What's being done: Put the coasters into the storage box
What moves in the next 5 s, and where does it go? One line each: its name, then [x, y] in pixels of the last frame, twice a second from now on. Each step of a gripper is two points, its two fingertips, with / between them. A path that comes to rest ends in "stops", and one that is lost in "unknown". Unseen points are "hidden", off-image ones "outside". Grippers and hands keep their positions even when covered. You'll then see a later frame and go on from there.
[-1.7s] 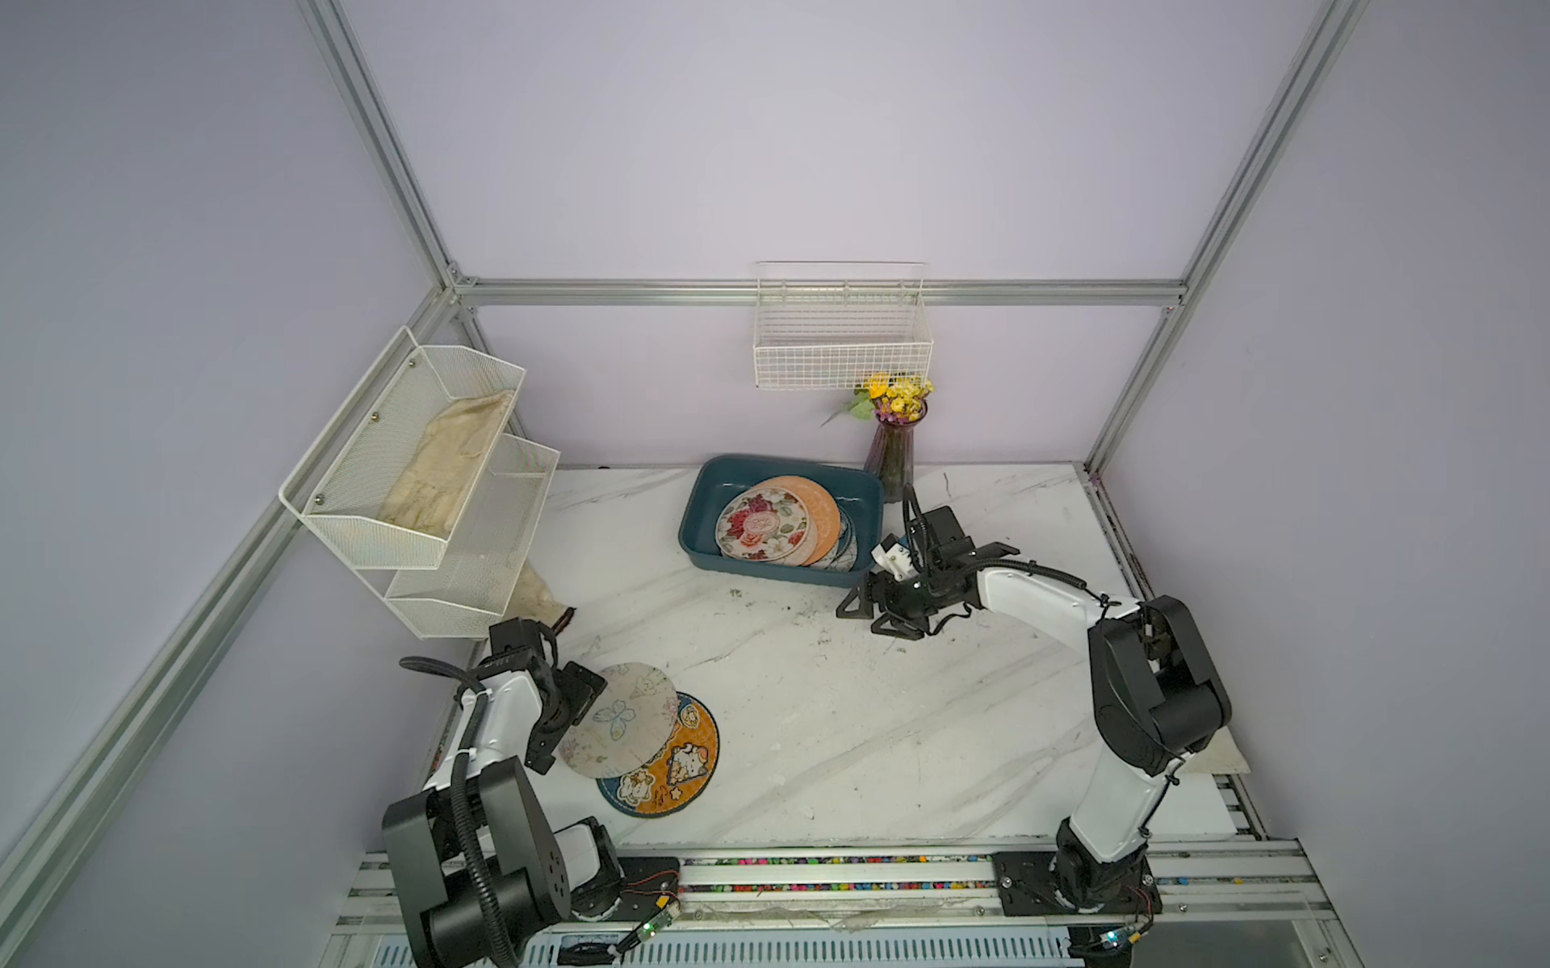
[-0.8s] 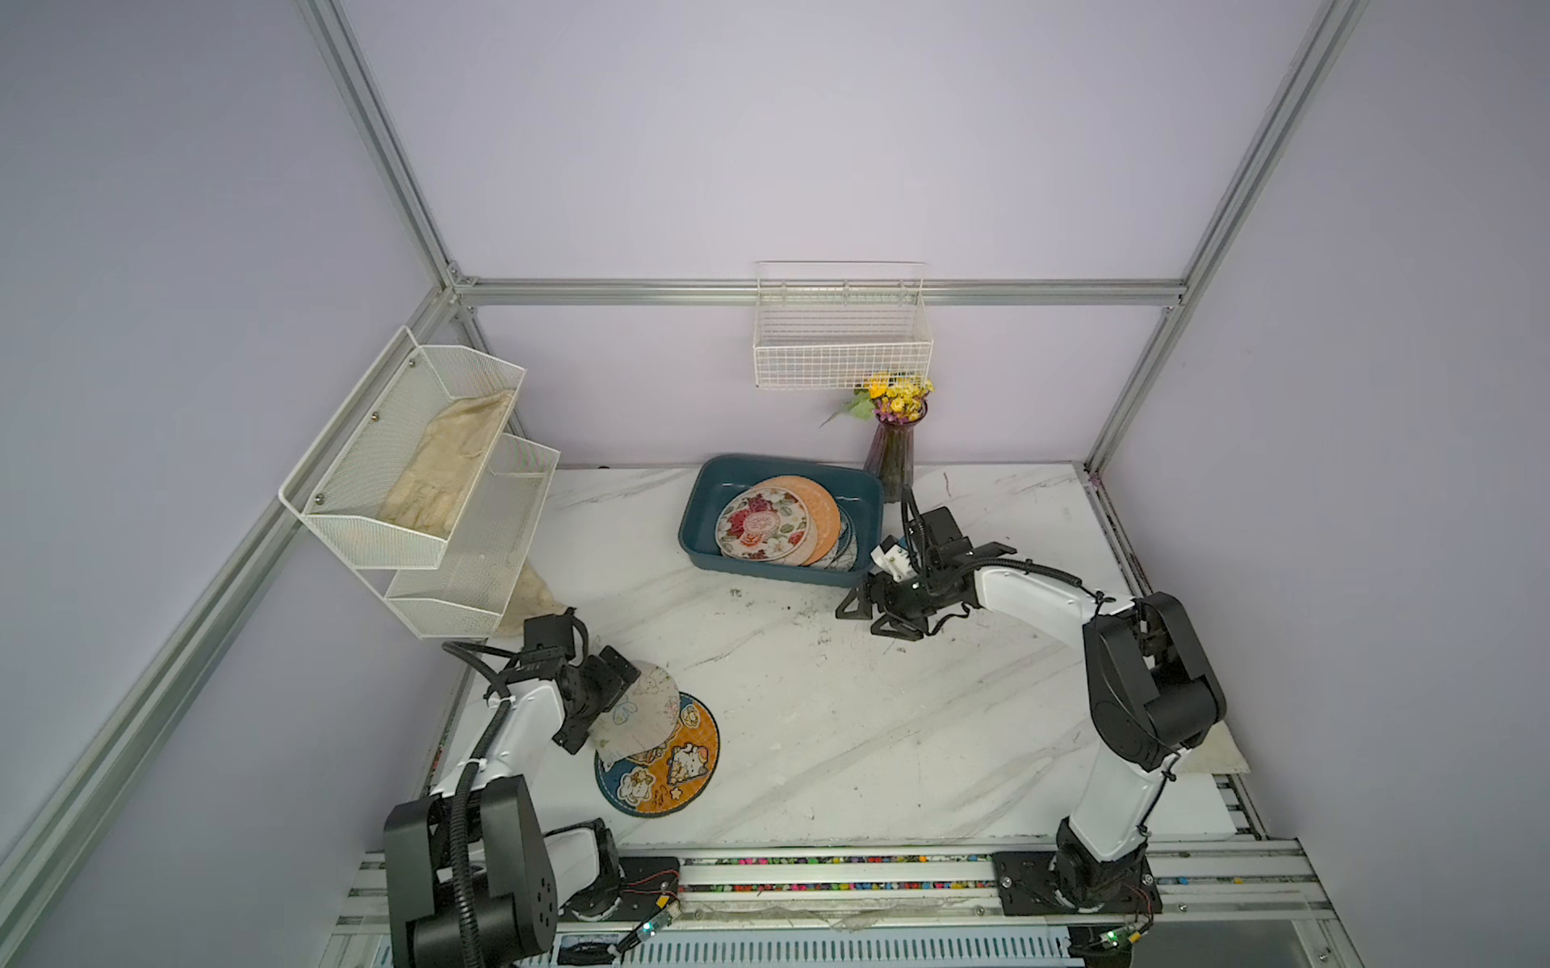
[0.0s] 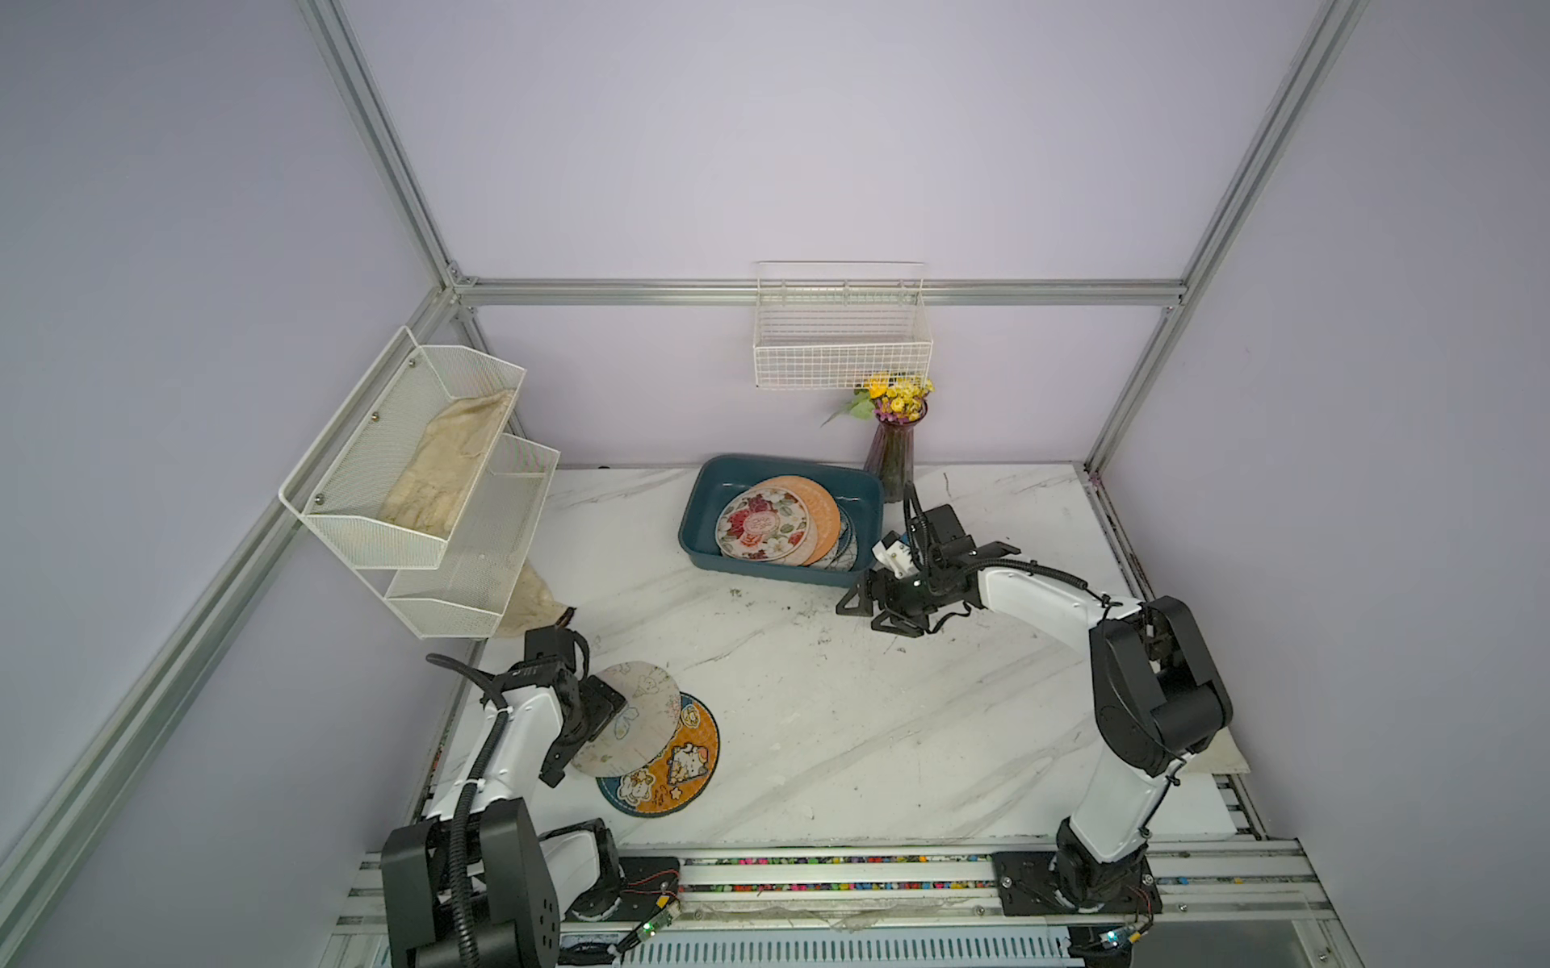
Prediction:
pale grey round coaster: [622, 719] [622, 719] [622, 719] [624, 717] [628, 712] [633, 701] [644, 671] [698, 577] [773, 514] [793, 513] [780, 520]
robot's left gripper: [561, 768]/[607, 714] [578, 737]/[603, 702] [574, 753]/[613, 699] [577, 767]/[613, 709] [586, 738]/[611, 697] [598, 730]/[601, 726] [613, 663]/[614, 662] [691, 544]/[692, 543] [781, 481]/[783, 480] [777, 496]/[787, 492] [709, 519]/[760, 505]
robot's right gripper: [838, 609]/[871, 625] [839, 611]/[872, 627] [840, 617]/[873, 633] [839, 610]/[871, 626] [842, 609]/[872, 627] [842, 607]/[871, 625] [845, 617]/[874, 636] [854, 626]/[885, 646] stops

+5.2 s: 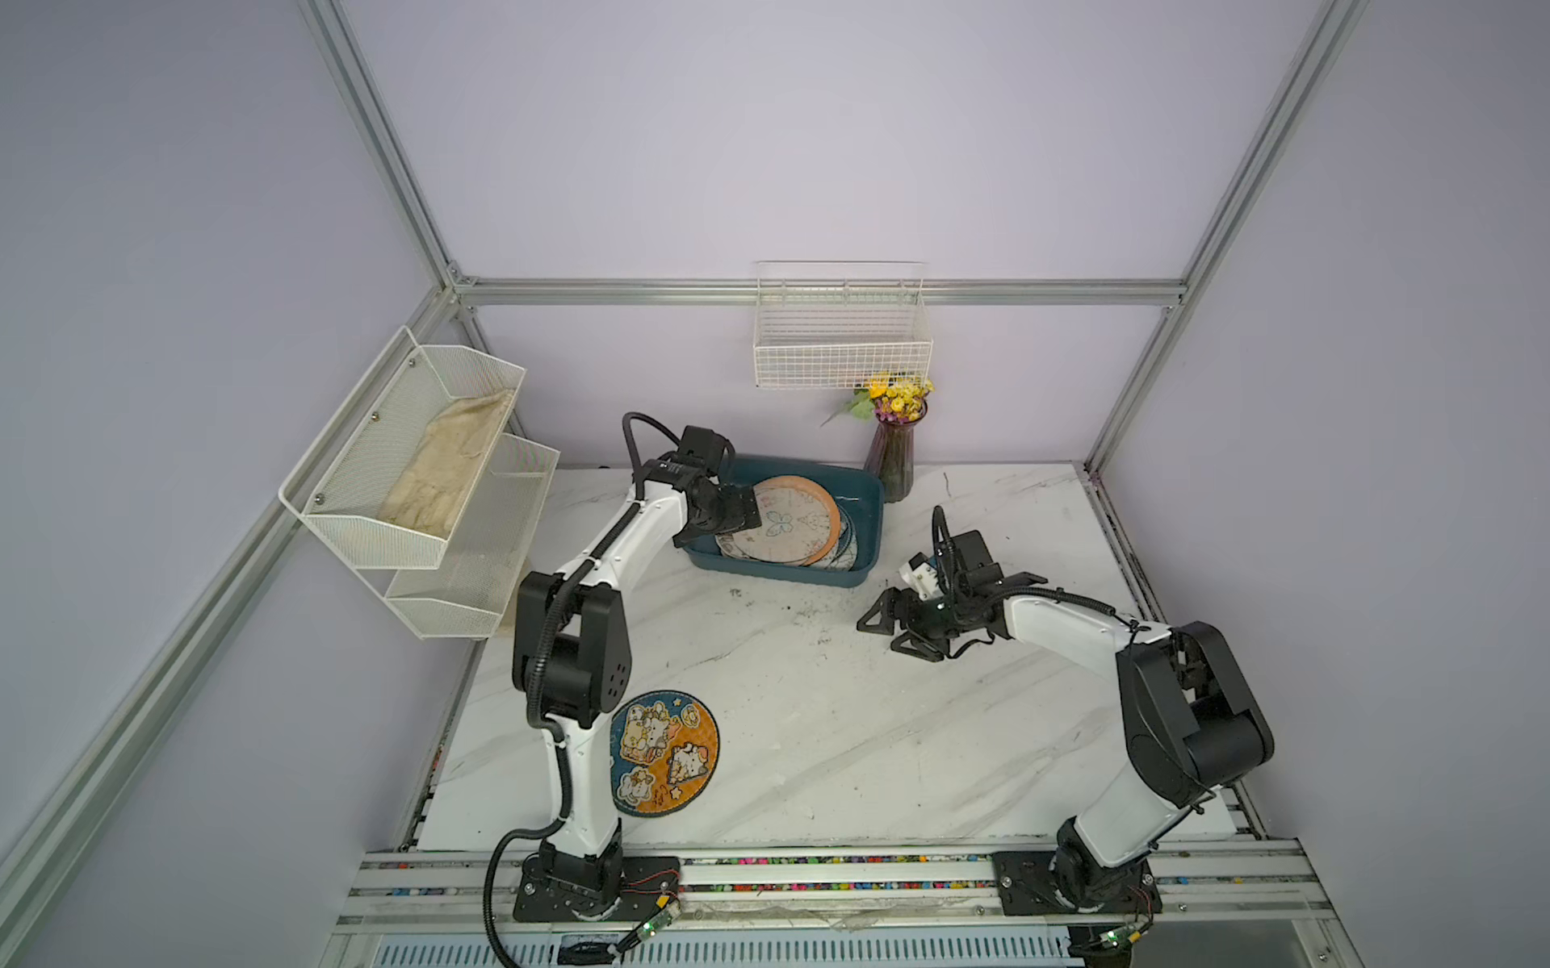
blue and orange cartoon coaster: [656, 753] [656, 753] [656, 753] [656, 753] [656, 753] [689, 759] [705, 765] [705, 765] [705, 765] [713, 761] [740, 751]
robot's left gripper: [701, 532]/[754, 518] [637, 649]/[692, 621] [590, 736]/[641, 690] [586, 745]/[636, 699] [589, 746]/[637, 700] [632, 734]/[678, 690] [630, 756]/[682, 715] [648, 771]/[702, 732] [635, 788]/[693, 749] [648, 785]/[704, 746] [691, 755]/[748, 727]

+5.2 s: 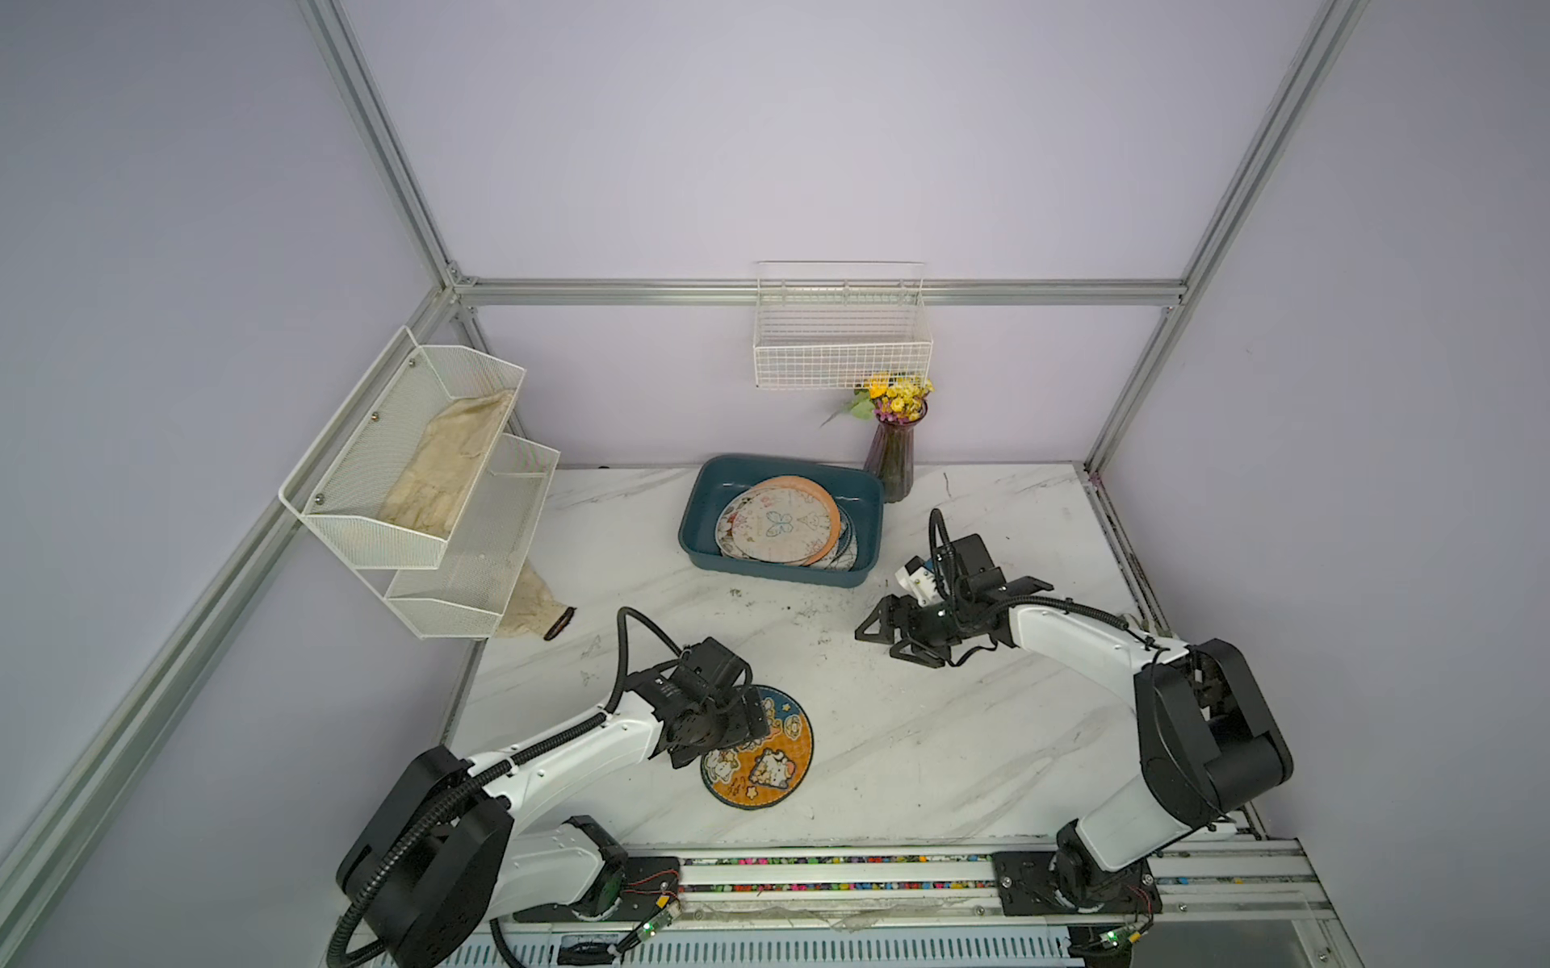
blue and orange cartoon coaster: [756, 745] [756, 746] [756, 747] [756, 748] [757, 749] [758, 750] [774, 678] [786, 612] [780, 573] [775, 534] [769, 519]
robot's left gripper: [705, 748]/[762, 725] [697, 752]/[756, 730] [685, 767]/[746, 746] [693, 769]/[751, 749] [700, 766]/[750, 748] [723, 758]/[726, 757] [744, 698]/[745, 697] [790, 573]/[792, 573] [828, 511]/[829, 511] [766, 500]/[769, 500] [720, 525]/[766, 514]
robot's right gripper: [856, 636]/[889, 653] [833, 668]/[869, 682] [801, 721]/[839, 726] [782, 726]/[816, 726] [774, 726]/[807, 726] [771, 725]/[805, 725] [802, 700]/[838, 707] [840, 679]/[875, 691] [861, 676]/[896, 691] stops

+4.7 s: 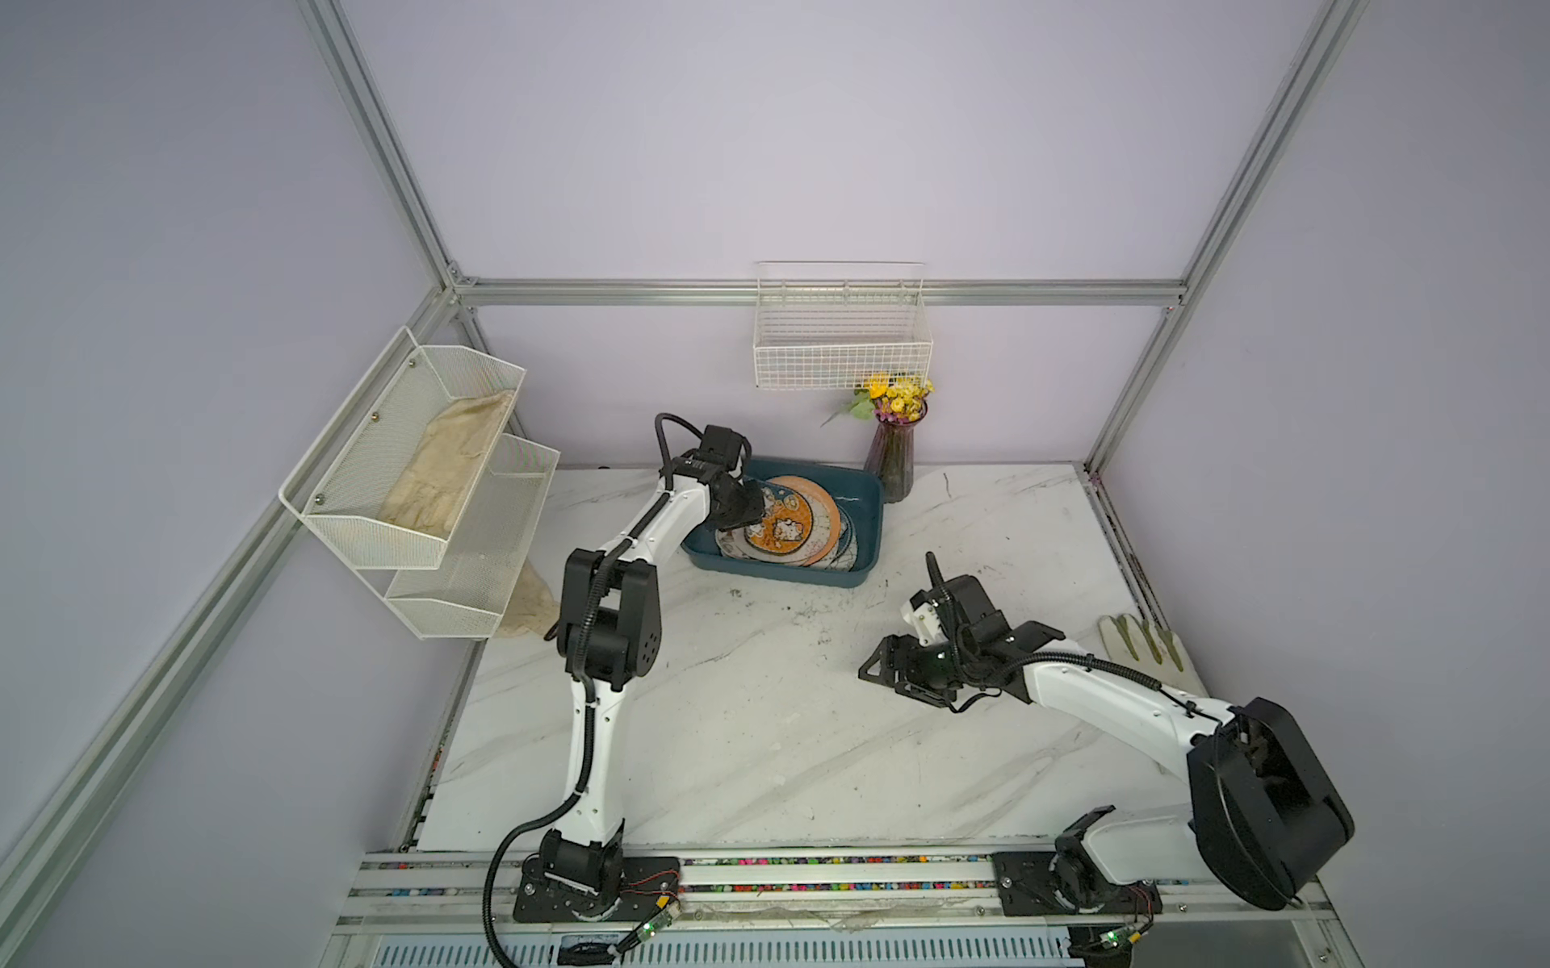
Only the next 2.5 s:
robot's left gripper: [746, 517]/[762, 513] [711, 512]/[763, 501] [665, 546]/[725, 540] [595, 592]/[658, 583] [577, 604]/[639, 596] [585, 594]/[645, 588]
robot's right gripper: [861, 673]/[896, 689] [859, 666]/[895, 681] [881, 613]/[929, 626] [939, 577]/[993, 582] [969, 590]/[1025, 592] [974, 590]/[1029, 593]

